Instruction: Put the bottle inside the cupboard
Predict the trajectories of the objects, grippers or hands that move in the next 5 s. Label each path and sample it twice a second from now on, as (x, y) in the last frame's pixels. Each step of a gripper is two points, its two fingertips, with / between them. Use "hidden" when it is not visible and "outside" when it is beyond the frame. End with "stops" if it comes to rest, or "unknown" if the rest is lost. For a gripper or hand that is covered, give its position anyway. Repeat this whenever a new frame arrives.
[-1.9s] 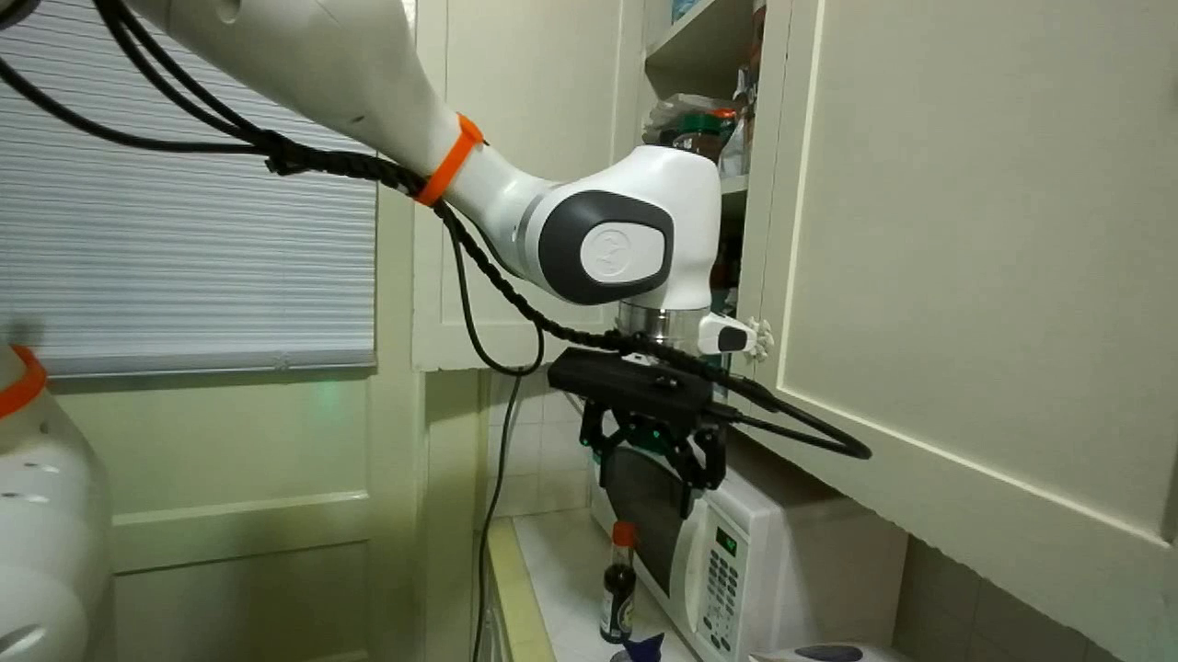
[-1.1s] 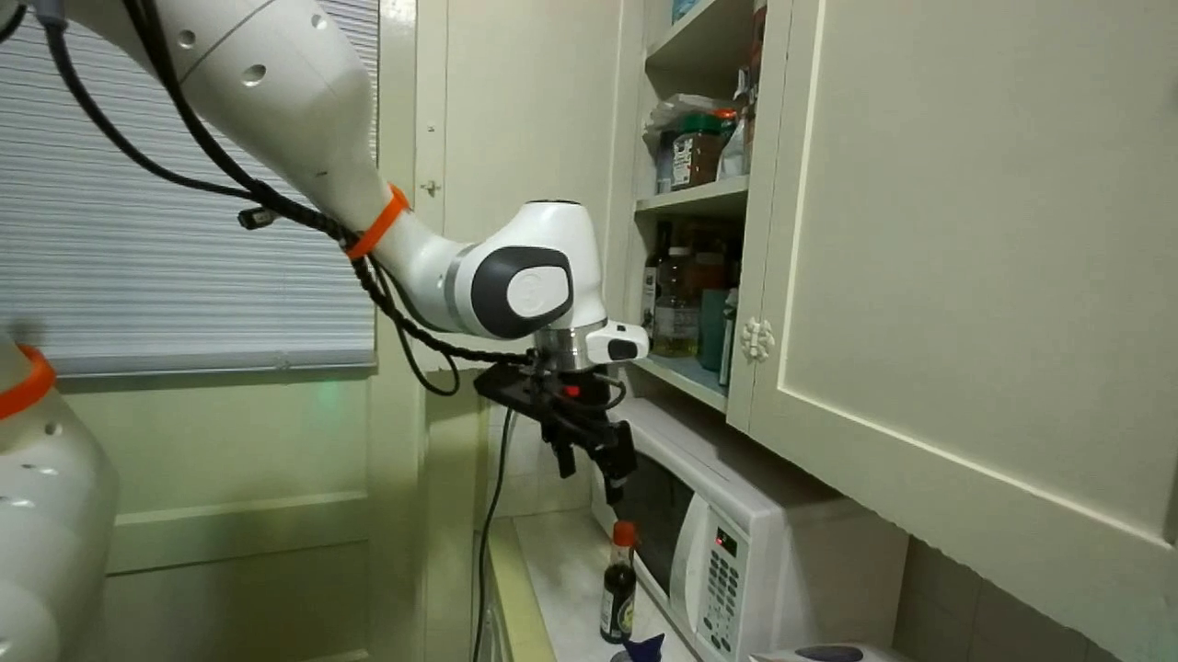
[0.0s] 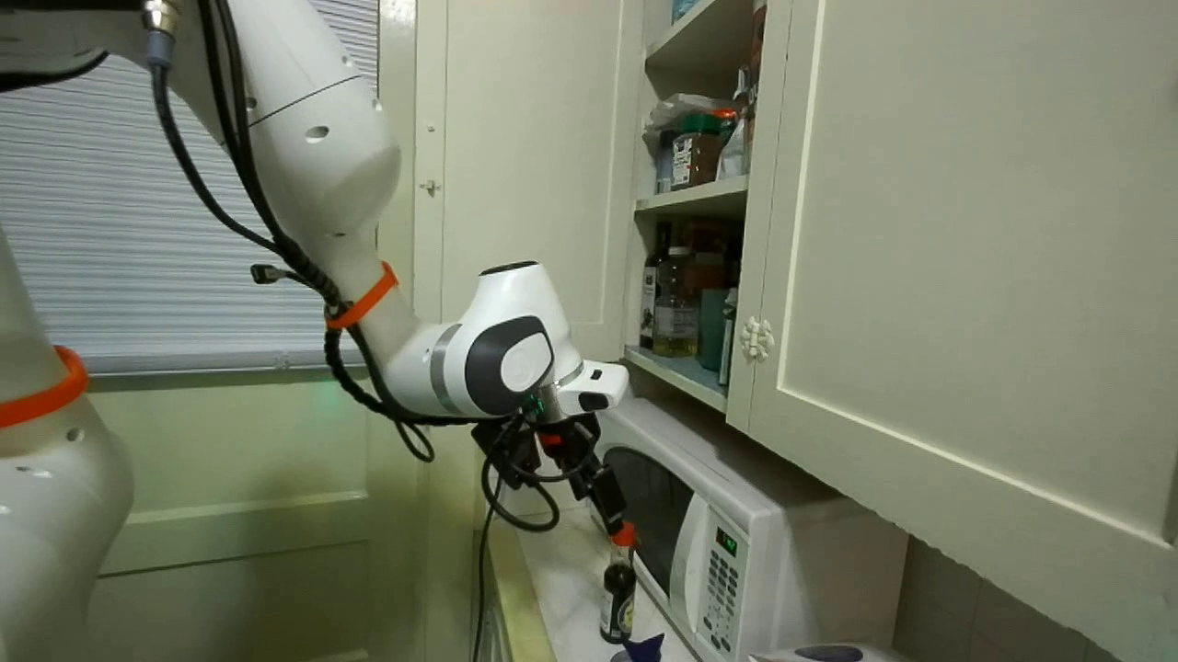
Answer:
gripper: (616, 527)/(584, 496) (616, 532)/(590, 496) (610, 531)/(583, 496) (603, 539)/(575, 506) (611, 553)/(581, 522) (627, 557)/(596, 526) (629, 552)/(598, 522) (633, 551)/(603, 520) (638, 549)/(611, 518) (637, 558)/(611, 526) (637, 569)/(614, 538)

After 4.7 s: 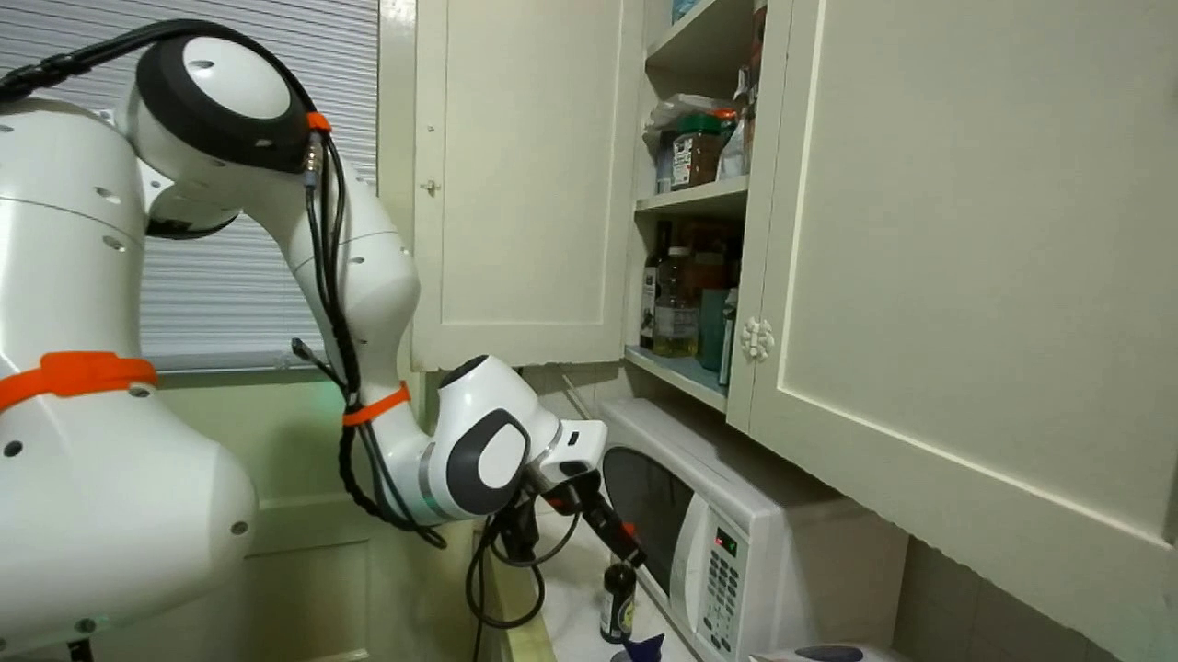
dark bottle with red cap: (618, 585) (618, 585) (618, 585) (619, 585) (621, 586) (623, 586) (637, 537) (632, 439) (592, 356) (643, 302) (655, 310)
gripper: (639, 562)/(614, 531) (635, 571)/(613, 540) (632, 570)/(613, 543) (629, 568)/(611, 542) (633, 561)/(619, 543) (634, 562)/(624, 549) (656, 509)/(645, 498) (654, 415)/(641, 406) (612, 328)/(600, 320) (663, 269)/(647, 264) (677, 280)/(661, 276)

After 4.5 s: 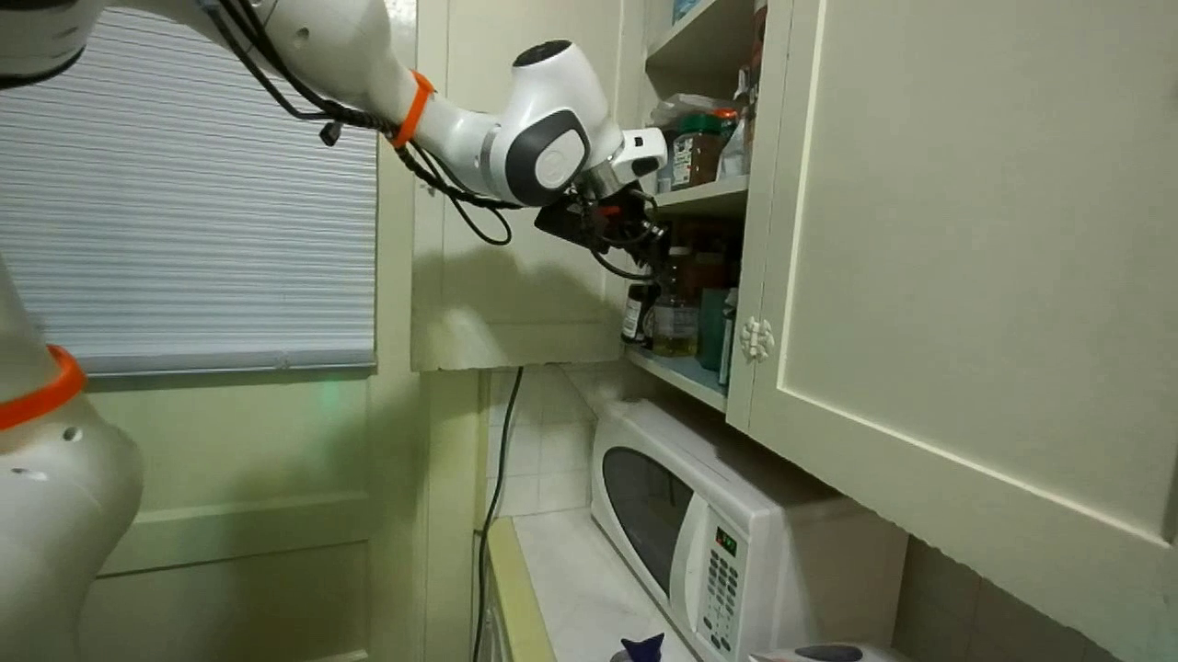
dark bottle with red cap: (642, 302) (655, 309) (667, 317) (679, 320) stops
gripper: (660, 269)/(645, 264) (676, 280)/(660, 275) (693, 292)/(677, 288) (695, 295)/(679, 292) (691, 292)/(675, 290) (688, 290)/(671, 289) (692, 290)/(675, 289) (704, 291)/(673, 290) (700, 287)/(660, 286) (688, 278)/(647, 279) (641, 328)/(599, 325)

